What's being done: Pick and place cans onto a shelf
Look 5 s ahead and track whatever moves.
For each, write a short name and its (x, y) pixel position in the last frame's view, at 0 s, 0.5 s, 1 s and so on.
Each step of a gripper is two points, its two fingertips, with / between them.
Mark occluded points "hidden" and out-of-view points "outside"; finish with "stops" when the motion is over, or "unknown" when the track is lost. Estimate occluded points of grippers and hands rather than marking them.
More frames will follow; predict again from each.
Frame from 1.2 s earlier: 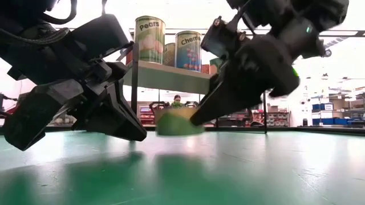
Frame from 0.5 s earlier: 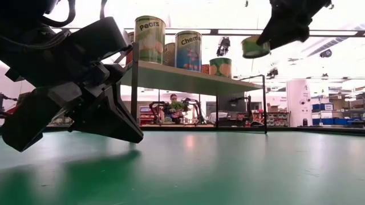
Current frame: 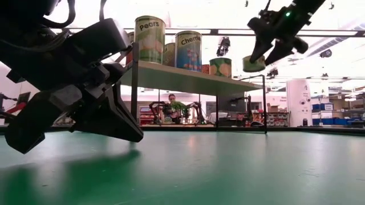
short green can: (254, 63) (249, 68) (244, 74) (244, 75) stops
robot's left gripper: (143, 135)/(143, 135) (139, 139)/(139, 139) (139, 139)/(139, 139) (140, 139)/(140, 139) (139, 138)/(139, 138) (109, 94)/(109, 94) outside outside (85, 10)/(85, 10) (78, 27)/(78, 27) (84, 36)/(84, 36)
robot's right gripper: (252, 60)/(262, 63) (244, 71)/(255, 72) (241, 72)/(252, 73) (241, 72)/(253, 73) (241, 67)/(254, 69) (246, 28)/(251, 37) outside/(262, 5) (274, 3)/(266, 11) (288, 15)/(279, 22) (296, 24)/(287, 29) (294, 36)/(287, 36)

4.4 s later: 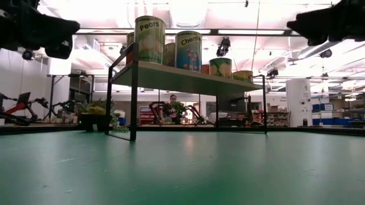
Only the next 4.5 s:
robot's left gripper: (78, 25)/(78, 25) (82, 33)/(82, 33) (85, 40)/(85, 40) (86, 38)/(86, 38) (86, 40)/(86, 40) (86, 43)/(86, 43) (87, 48)/(87, 48) (87, 55)/(87, 55) (87, 62)/(87, 62) (87, 68)/(87, 68)
robot's right gripper: (295, 25)/(286, 29) (295, 34)/(288, 35) (288, 40)/(285, 40) (288, 39)/(285, 42) (294, 52)/(285, 55) (292, 54)/(284, 57) stops

